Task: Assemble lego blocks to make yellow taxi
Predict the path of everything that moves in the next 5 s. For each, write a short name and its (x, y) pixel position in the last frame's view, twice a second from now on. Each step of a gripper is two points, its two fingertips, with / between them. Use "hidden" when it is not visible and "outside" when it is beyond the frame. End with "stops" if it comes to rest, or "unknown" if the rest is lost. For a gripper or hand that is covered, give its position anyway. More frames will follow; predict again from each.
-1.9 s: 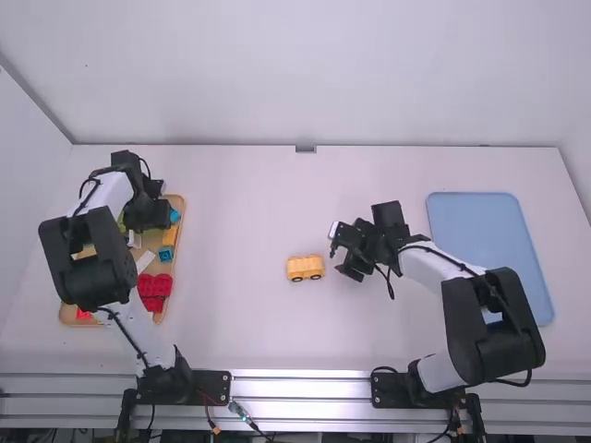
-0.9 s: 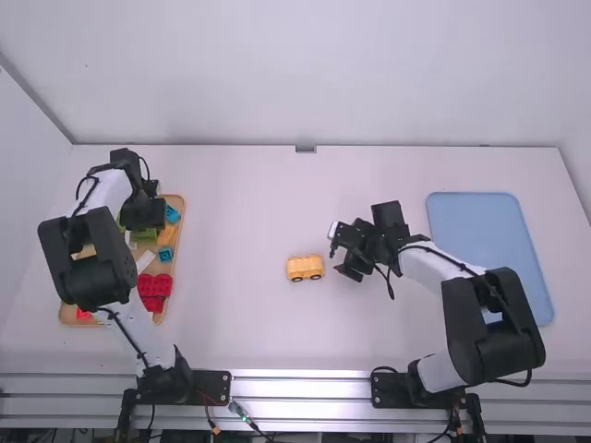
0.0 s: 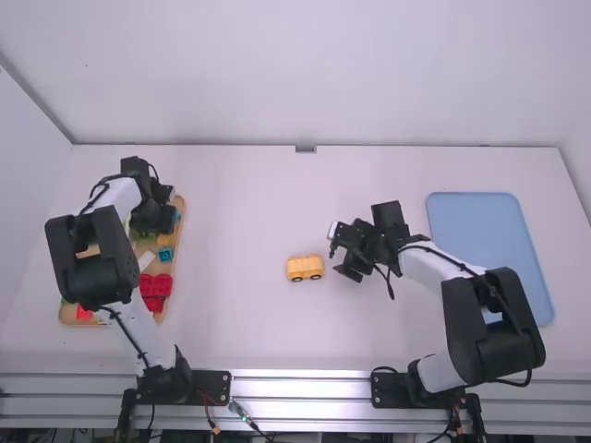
small yellow lego roof block: (165, 236) (164, 237) hidden hidden (235, 234) (274, 261) (273, 267) stops
robot's left gripper: (158, 230)/(172, 231) (157, 232)/(170, 234) (160, 236)/(169, 238) (161, 237)/(171, 239) (219, 233)/(225, 239) (261, 260)/(262, 270) (263, 254)/(266, 283) (266, 246)/(272, 278) (260, 260)/(266, 288) (267, 265)/(268, 279) (266, 262)/(269, 278)
robot's right gripper: (335, 267)/(345, 233) (334, 268)/(344, 234) (334, 268)/(344, 234) (334, 268)/(344, 234) (334, 267)/(344, 234) (334, 267)/(344, 234) (334, 267)/(344, 233) (331, 269)/(339, 234) (329, 268)/(333, 232) (327, 273)/(331, 236) (326, 273)/(330, 236)

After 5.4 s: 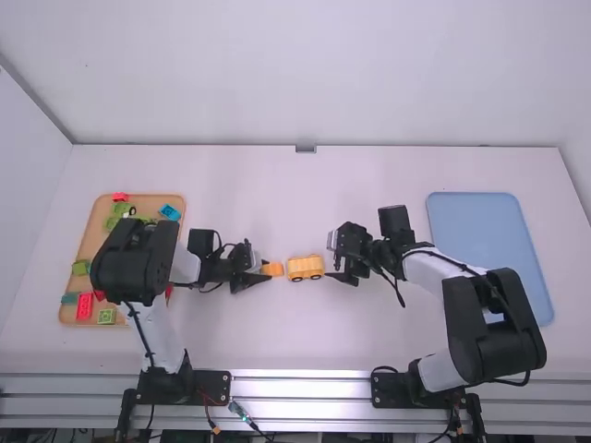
small yellow lego roof block: (272, 269) (272, 267) (271, 249) (284, 256) (296, 261) (300, 259) stops
robot's left gripper: (269, 265)/(271, 278) (270, 264)/(271, 272) (266, 246)/(269, 255) (284, 255)/(285, 265) (293, 257)/(294, 266) (303, 257)/(304, 266) stops
robot's right gripper: (326, 273)/(329, 236) (326, 273)/(329, 236) (316, 275)/(317, 238) (304, 283)/(303, 247) (304, 280)/(303, 254) stops

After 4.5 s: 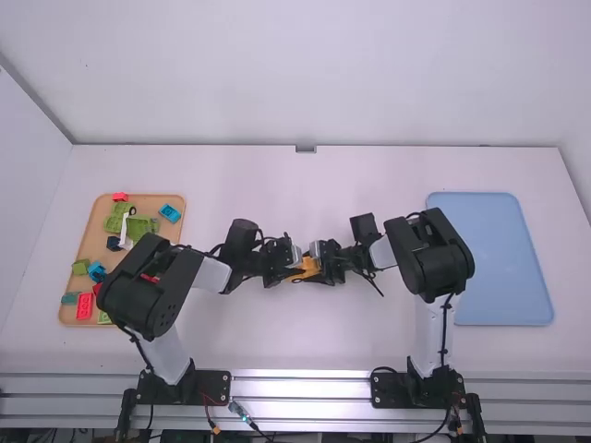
yellow lego car base with wheels: (306, 269) (306, 269) (305, 268) (305, 268) (306, 266) (340, 226) (444, 205) (477, 235) (477, 245) hidden hidden
small yellow lego roof block: (301, 263) (302, 262) (301, 262) (300, 261) (302, 260) (338, 221) (445, 200) (481, 230) (482, 239) hidden hidden
robot's left gripper: (301, 262)/(303, 271) (303, 260)/(304, 269) (303, 257)/(305, 268) (297, 248)/(303, 267) (266, 220)/(282, 253) (216, 205)/(244, 228) (215, 198)/(244, 219) (214, 198)/(243, 218) (197, 206)/(231, 216) (226, 173)/(261, 193) (204, 158)/(243, 175)
robot's right gripper: (304, 278)/(302, 257) (304, 278)/(302, 257) (304, 276)/(303, 256) (304, 276)/(302, 256) (305, 275)/(304, 255) (330, 241)/(337, 223) (434, 213)/(456, 205) (466, 241)/(489, 240) (467, 242)/(506, 247) (440, 211)/(482, 208) (419, 181)/(467, 172)

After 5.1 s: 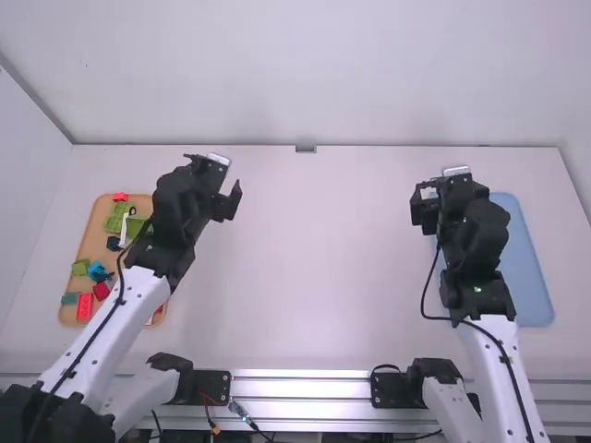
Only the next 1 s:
robot's left gripper: (198, 167)/(236, 182) (176, 207)/(203, 209) (187, 245)/(198, 246)
robot's right gripper: (417, 186)/(462, 178) (417, 218)/(446, 217) (417, 251)/(428, 251)

